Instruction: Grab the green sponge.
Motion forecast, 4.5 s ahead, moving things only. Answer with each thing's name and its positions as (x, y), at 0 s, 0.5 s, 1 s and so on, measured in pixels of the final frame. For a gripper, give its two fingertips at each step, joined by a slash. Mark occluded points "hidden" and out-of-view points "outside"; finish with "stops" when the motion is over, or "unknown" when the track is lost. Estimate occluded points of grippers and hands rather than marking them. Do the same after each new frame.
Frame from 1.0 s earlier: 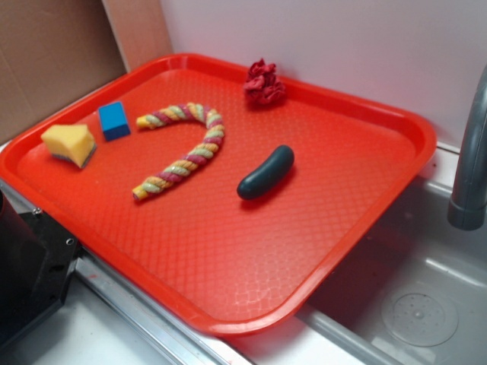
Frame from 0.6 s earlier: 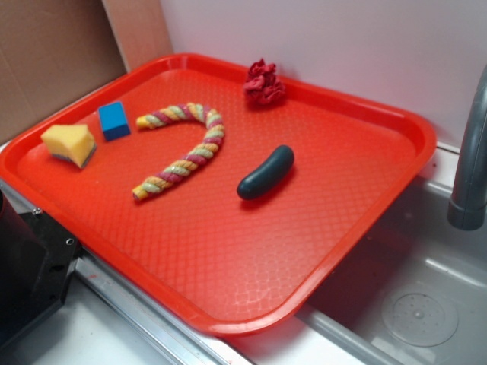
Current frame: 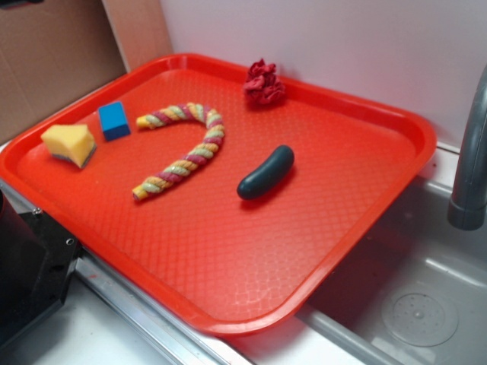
yellow and green sponge: (70, 144) (70, 144) (70, 144) (72, 144) (74, 143) (77, 142) (79, 142) (77, 135) (53, 102) (21, 36)
black robot gripper: outside (12, 59)/(0, 82) (43, 87)/(0, 116) (60, 104)/(22, 130) (78, 122)/(44, 145) (82, 132)/(56, 150) (76, 137)/(61, 148) (73, 134)/(62, 141) (61, 96)/(49, 100) (32, 32)/(18, 35)

